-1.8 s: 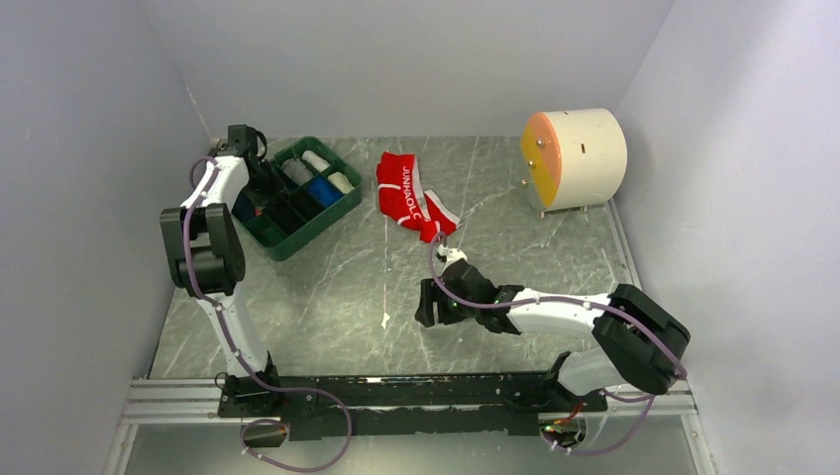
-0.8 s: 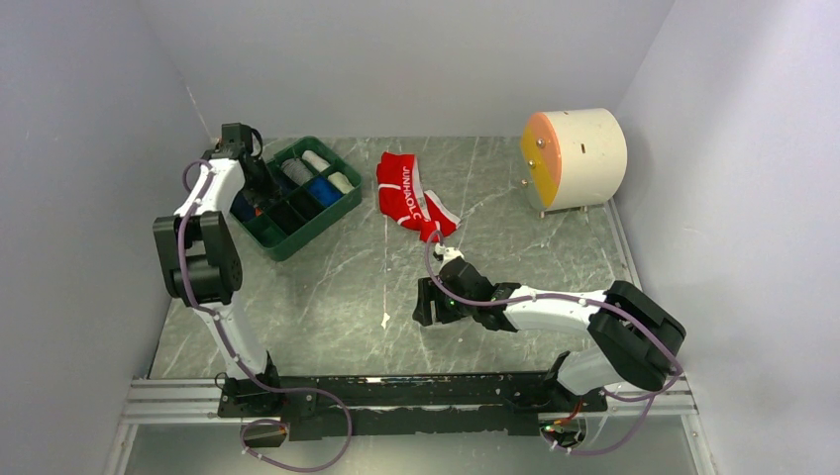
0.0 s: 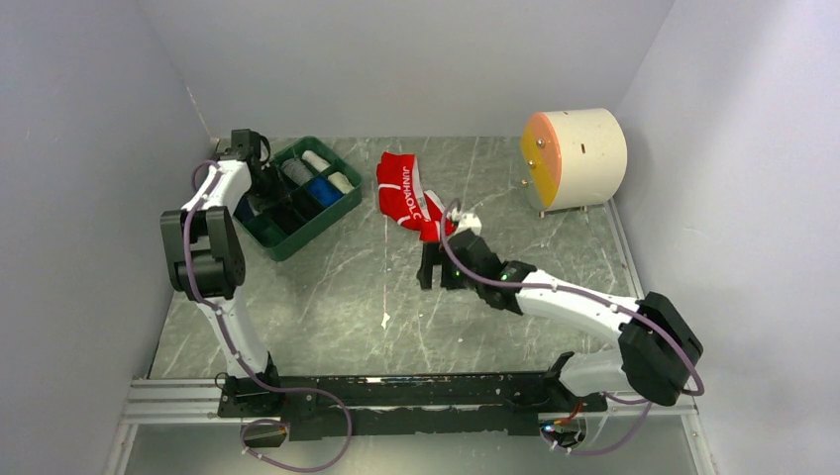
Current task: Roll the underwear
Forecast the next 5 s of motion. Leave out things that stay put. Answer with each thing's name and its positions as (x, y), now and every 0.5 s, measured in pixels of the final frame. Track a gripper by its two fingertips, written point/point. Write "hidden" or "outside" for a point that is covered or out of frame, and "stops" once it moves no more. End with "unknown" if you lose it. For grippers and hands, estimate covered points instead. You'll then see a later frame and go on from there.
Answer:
red underwear with white trim: (411, 198) (411, 198) (411, 198) (414, 243) (417, 288) (419, 308) (420, 307) (418, 305) (411, 298) stops
robot's left gripper: (275, 214)/(289, 207) (283, 199)/(308, 189) (333, 288)/(353, 284) (335, 286)/(355, 283) (351, 271)/(372, 273) (397, 259)/(417, 270) (393, 270)/(411, 279) (404, 276)/(404, 276) (378, 250)/(378, 250) (377, 258)/(377, 258) (378, 258)/(378, 258)
robot's right gripper: (420, 274)/(454, 272) (423, 219)/(450, 223) (428, 233)/(434, 234) (425, 249)/(425, 249) (463, 358)/(464, 358) (478, 333)/(479, 333) (478, 327)/(480, 328) (469, 322)/(486, 324) (470, 316)/(500, 330) (465, 303)/(488, 324) (474, 294)/(487, 312)

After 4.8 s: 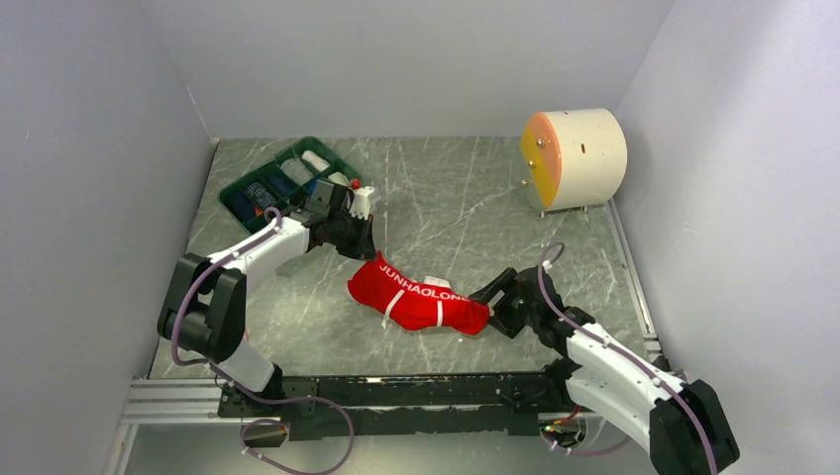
robot's left gripper: (377, 258)/(377, 258) (378, 260)/(378, 260) (359, 218)/(359, 218) (332, 218)/(332, 218) (366, 260)/(366, 260) (350, 230)/(376, 231) (349, 275)/(369, 275) (357, 291)/(374, 291) (346, 305)/(362, 304) (348, 298)/(372, 296) (381, 269)/(397, 270)
robot's right gripper: (471, 296)/(488, 318) (480, 296)/(480, 297) (483, 241)/(483, 241) (487, 247)/(487, 247) (472, 260)/(472, 260) (462, 223)/(483, 226) (473, 287)/(480, 288) (472, 289)/(478, 290) (480, 305)/(487, 308) (477, 300)/(486, 303) (466, 267)/(473, 268)

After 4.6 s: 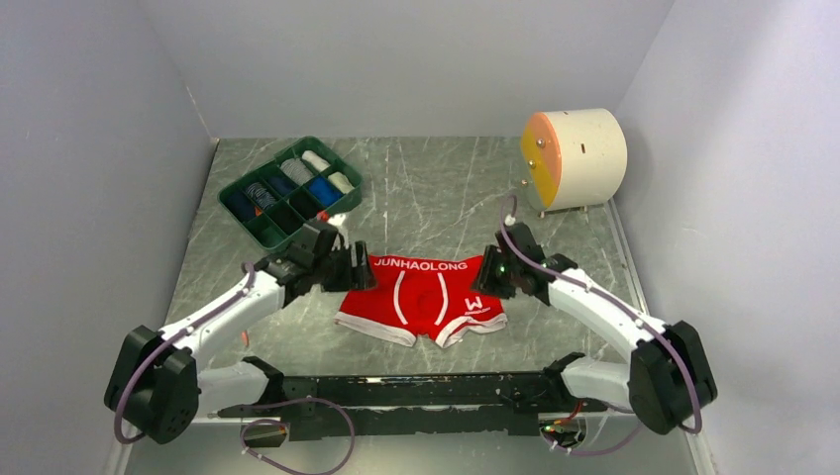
robot's left gripper: (352, 285)/(377, 283) (380, 271)/(396, 272) (373, 257)/(390, 259) (369, 251)/(393, 255) (323, 296)/(356, 292) (319, 303)/(345, 294) (329, 304)/(344, 297) stops
robot's right gripper: (472, 288)/(481, 291) (467, 265)/(475, 266) (471, 256)/(478, 257) (462, 250)/(475, 252) (469, 288)/(487, 293) (458, 268)/(479, 275) (451, 279)/(466, 282) (436, 295)/(452, 297) (420, 300)/(437, 300) (398, 297)/(415, 297) (395, 300)/(413, 300)

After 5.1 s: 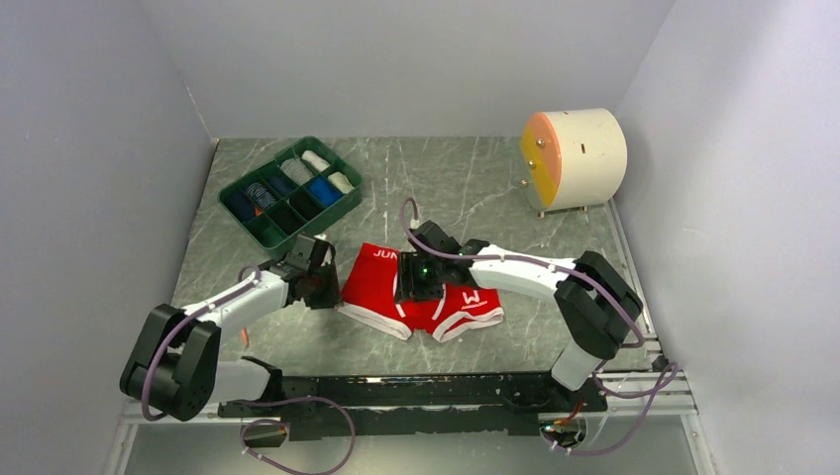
red underwear with white trim: (417, 293) (417, 293) (417, 293) (417, 293) (418, 292) (418, 292) (424, 291) (440, 292) (452, 293) (457, 291) (461, 289)
robot's left gripper: (335, 304)/(342, 302) (340, 302)/(340, 302) (341, 302)/(341, 302) (341, 302)/(341, 302) (341, 303)/(341, 303) (342, 302)/(342, 302) (350, 279)/(350, 279) (402, 291)/(402, 291) (467, 305)/(467, 305) (492, 315)/(492, 315) (505, 311)/(505, 311)
robot's right gripper: (395, 301)/(413, 300) (376, 275)/(394, 275) (357, 248)/(373, 248) (356, 251)/(370, 250) (361, 249)/(368, 248) (364, 249)/(364, 249) (366, 241)/(366, 241) (408, 235)/(409, 235) (448, 241)/(448, 241) (473, 247)/(473, 247) (477, 252)/(477, 252)

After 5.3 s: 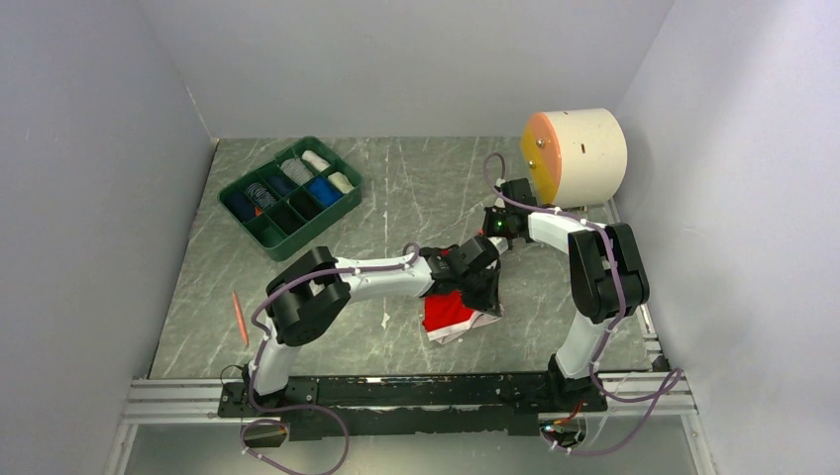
robot's left gripper: (499, 314)/(500, 315) (487, 323)/(507, 326) (423, 313)/(450, 318) (415, 330)/(442, 333) (428, 332)/(439, 333) (429, 333)/(438, 334) (432, 339)/(432, 339) (424, 338)/(430, 337) (433, 338)/(439, 336) (427, 333)/(438, 332) (435, 330)/(437, 330)
robot's right gripper: (476, 249)/(476, 250) (469, 240)/(485, 244) (481, 269)/(505, 277) (486, 289)/(506, 295) (494, 291)/(496, 291) (495, 293)/(495, 294) (499, 295)/(499, 295) stops

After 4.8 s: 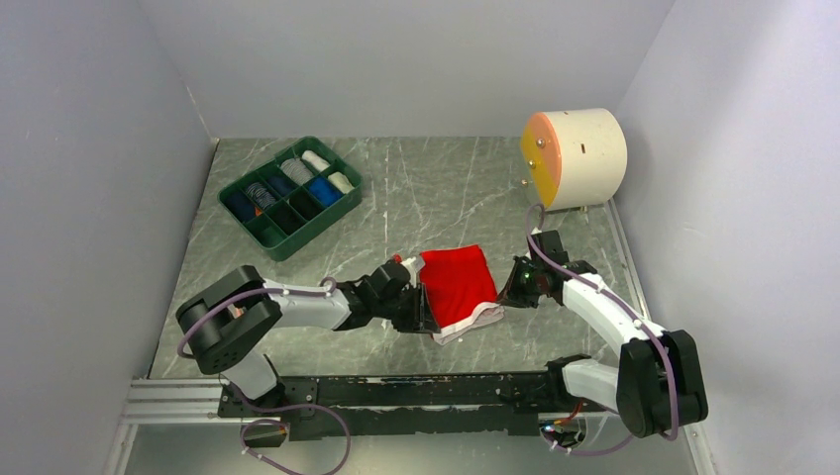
robot's left gripper: (434, 330)/(440, 329) (437, 331)/(437, 331) (431, 338)/(431, 338) (421, 340)/(432, 338) (430, 295)/(439, 295) (435, 272)/(437, 272) (426, 262)/(441, 265) (397, 308)/(415, 310) (415, 319)/(425, 320) (419, 327)/(419, 327) (413, 334)/(413, 334)
robot's right gripper: (499, 300)/(499, 301) (497, 300)/(498, 300) (503, 301)/(504, 301) (499, 300)/(514, 308) (476, 265)/(477, 265) (465, 255)/(465, 255) (474, 256)/(475, 256) (478, 259)/(483, 260) (475, 278)/(481, 279) (462, 276)/(467, 278) (432, 273)/(440, 274)

